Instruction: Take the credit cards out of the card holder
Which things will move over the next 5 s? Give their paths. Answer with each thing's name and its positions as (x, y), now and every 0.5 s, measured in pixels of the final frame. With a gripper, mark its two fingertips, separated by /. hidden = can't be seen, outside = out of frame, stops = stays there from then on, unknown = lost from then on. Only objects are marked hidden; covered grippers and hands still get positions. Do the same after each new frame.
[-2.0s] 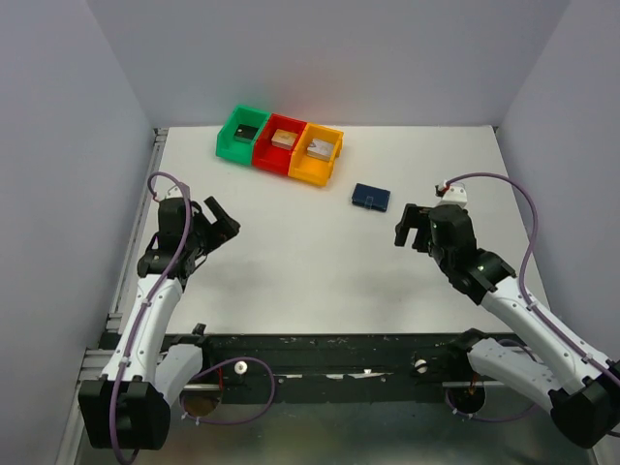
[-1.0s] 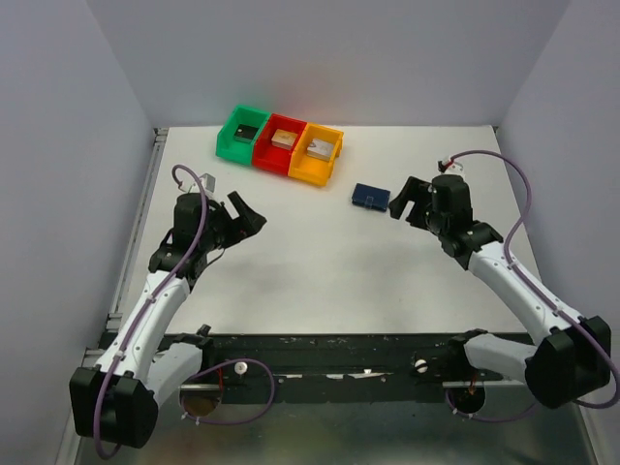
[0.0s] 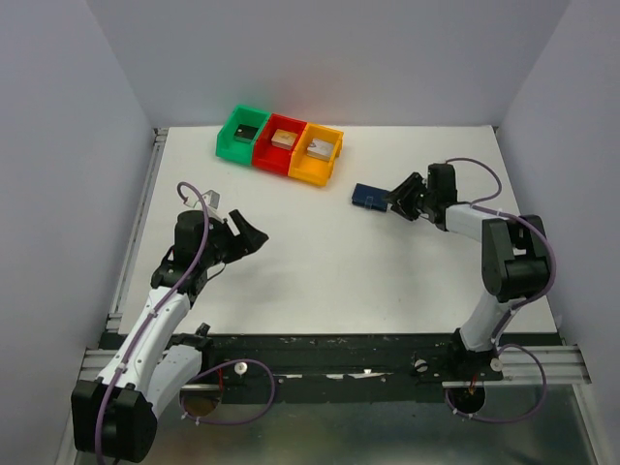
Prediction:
dark blue card holder: (371, 198) (371, 198) (371, 198) (370, 197) (369, 197) (369, 197) (368, 196) (367, 196) (381, 206) (402, 218) (411, 220)
robot's left gripper: (247, 243)/(266, 235) (249, 242)/(266, 236) (249, 242)/(266, 237) (249, 242)/(266, 237) (249, 242)/(266, 237) (249, 243)/(266, 238) (249, 244)/(266, 239) (249, 245)/(266, 239) (249, 245)/(266, 239) (258, 232)/(273, 227) (261, 235)/(275, 231)
robot's right gripper: (384, 198)/(392, 207) (382, 194)/(390, 203) (382, 199)/(390, 207) (384, 201)/(387, 205) (383, 200)/(388, 206) (383, 199)/(388, 204) (384, 199)/(388, 203) (384, 201)/(384, 202) (388, 197)/(388, 197) (377, 215)/(377, 215) (402, 219)/(419, 227)

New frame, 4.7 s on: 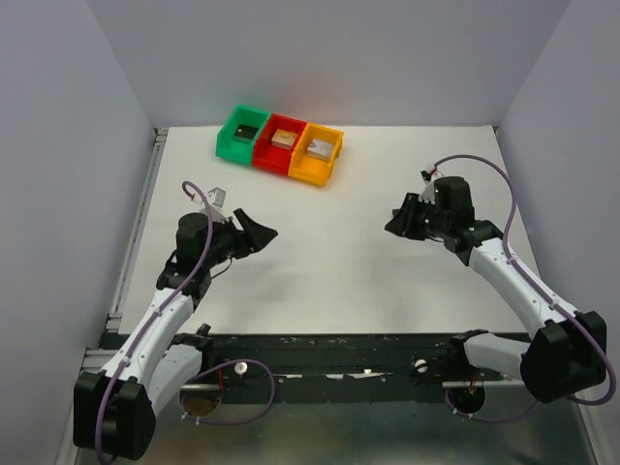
dark blue card holder: (411, 220) (412, 220) (412, 220) (412, 220) (410, 218) (407, 217) (404, 215) (402, 216) (382, 227) (353, 246) (338, 254)
robot's left gripper: (262, 236)/(276, 231) (261, 237)/(275, 233) (262, 240)/(276, 235) (262, 241)/(276, 235) (262, 241)/(276, 236) (262, 241)/(276, 236) (261, 244)/(276, 238) (260, 242)/(275, 237) (270, 233)/(285, 227) (297, 230)/(308, 232) (314, 231)/(319, 242)
robot's right gripper: (387, 226)/(395, 228) (421, 221)/(433, 232) (427, 217)/(436, 227) (428, 216)/(435, 225) (426, 215)/(432, 221) (425, 214)/(429, 219) (426, 217)/(426, 217) (428, 203)/(428, 203) (387, 218)/(387, 218) (359, 234)/(359, 234) (352, 232)/(352, 232)

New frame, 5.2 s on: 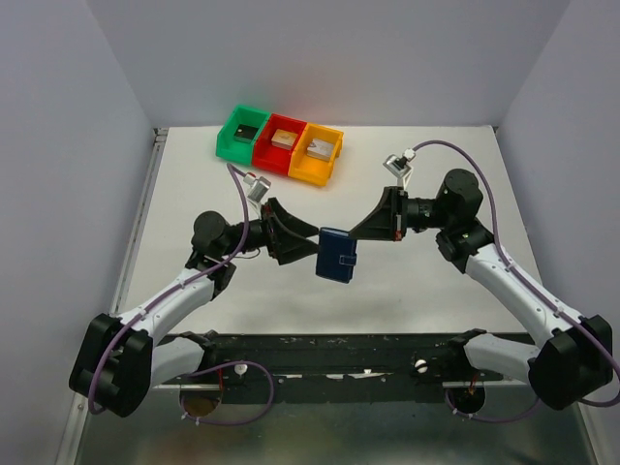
dark blue card holder: (336, 255) (335, 249) (333, 237) (330, 226) (325, 216) (327, 214) (332, 215) (331, 215) (328, 213) (327, 213) (338, 197)
robot's left gripper: (318, 231)/(321, 245) (327, 238)/(328, 250) (328, 244)/(328, 246) (321, 202)/(321, 202) (329, 231)/(329, 231) (333, 224)/(333, 224) (340, 228)/(340, 228) (339, 227)/(339, 227) (337, 226)/(337, 226) (336, 225)/(336, 226) (281, 195)/(315, 216)
robot's right gripper: (349, 235)/(349, 235) (347, 235)/(347, 235) (347, 238)/(346, 237) (355, 219)/(359, 217) (353, 219)/(362, 226) (350, 224)/(361, 232) (347, 217)/(355, 224) (343, 206)/(345, 209) (342, 207)/(343, 211) (340, 212)/(340, 214) (352, 196)/(352, 196)

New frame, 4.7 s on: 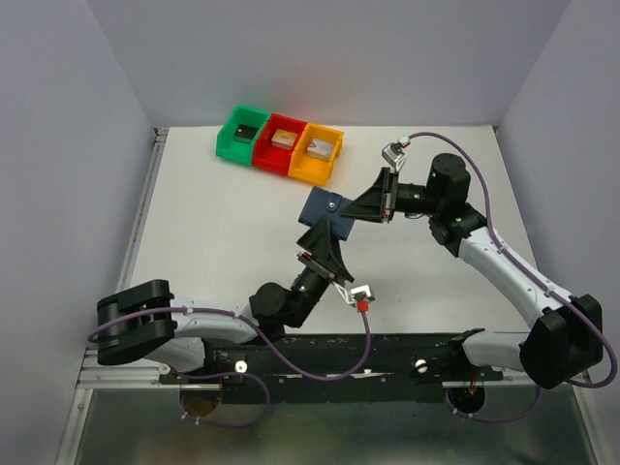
dark blue card holder: (327, 213) (346, 187) (356, 200) (348, 195) (330, 203) (325, 206) (324, 208) (324, 208) (324, 210) (319, 209) (316, 216)
robot's left gripper: (329, 216)/(336, 226) (243, 189)/(283, 206) (300, 210)/(313, 230) (312, 204)/(309, 225) (315, 202)/(315, 220) (317, 197)/(317, 208) (314, 196)/(315, 203) (312, 195)/(312, 200) (314, 200)/(314, 201) (309, 193)/(309, 193) (309, 204)/(309, 204)
robot's right gripper: (341, 213)/(342, 214) (359, 189)/(360, 189) (372, 203)/(373, 200) (362, 199)/(363, 197) (347, 204)/(347, 202) (339, 208)/(339, 206) (338, 209)/(338, 207) (336, 210)/(336, 208) (338, 218)/(339, 210) (356, 198)/(377, 187) (351, 208)/(383, 196)

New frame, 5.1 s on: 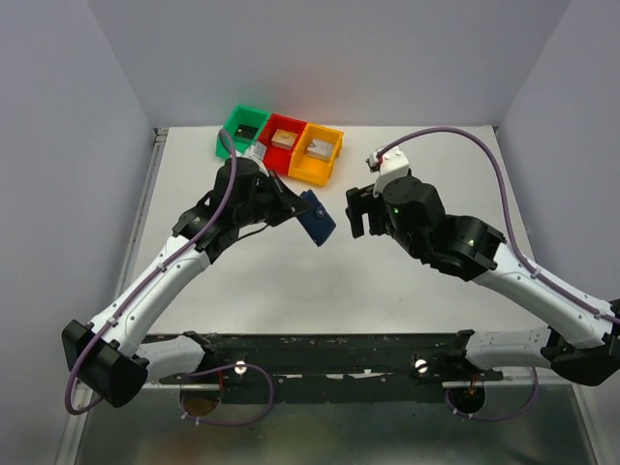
dark blue card holder: (316, 218) (318, 226) (318, 226) (318, 227) (318, 228) stops
robot's left gripper: (309, 205)/(309, 205) (313, 213)/(313, 213) (314, 214)/(314, 214) (313, 215)/(313, 215) (312, 215)/(312, 215) (311, 215)/(311, 215) (311, 215)/(311, 215) (310, 217)/(310, 217) stops
robot's right gripper: (348, 209)/(379, 196) (323, 227)/(345, 214) (319, 226)/(337, 216) (322, 223)/(333, 216) (322, 222)/(326, 219) (322, 221)/(322, 221) (325, 219)/(325, 219) (340, 216)/(340, 216) (321, 225)/(338, 215) (315, 224)/(331, 215) (320, 222)/(325, 218)

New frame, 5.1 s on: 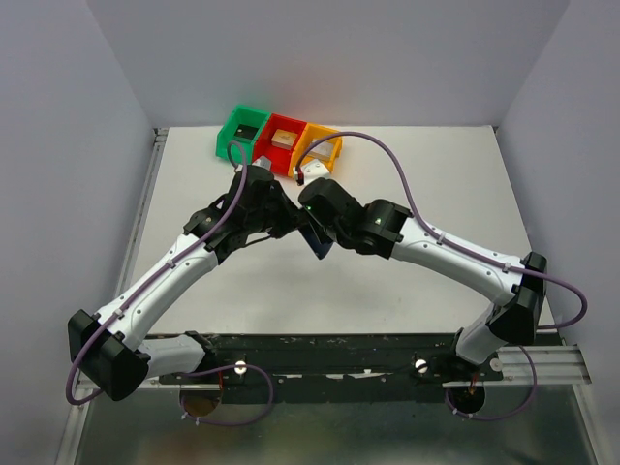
dark blue card holder: (317, 232) (317, 232) (315, 232) (314, 232) (312, 236) (322, 236) (324, 242) (327, 248) (326, 250) (325, 252) (324, 260)
robot's left gripper: (311, 220)/(311, 220) (311, 220)/(311, 220) (309, 218)/(309, 218) (307, 220)/(307, 220) (310, 224)/(310, 224) (316, 223)/(316, 223) (320, 241)/(320, 241) (322, 236)/(322, 236) (321, 238)/(321, 238) (321, 237)/(321, 237) (322, 198)/(314, 216)
robot's right gripper: (320, 222)/(323, 220) (321, 221)/(321, 221) (331, 223)/(331, 223) (347, 219)/(347, 219) (353, 222)/(376, 214) (347, 226)/(366, 214) (349, 226)/(363, 214) (342, 238)/(351, 225) (336, 244)/(341, 233) (333, 243)/(333, 243) (335, 249)/(335, 249)

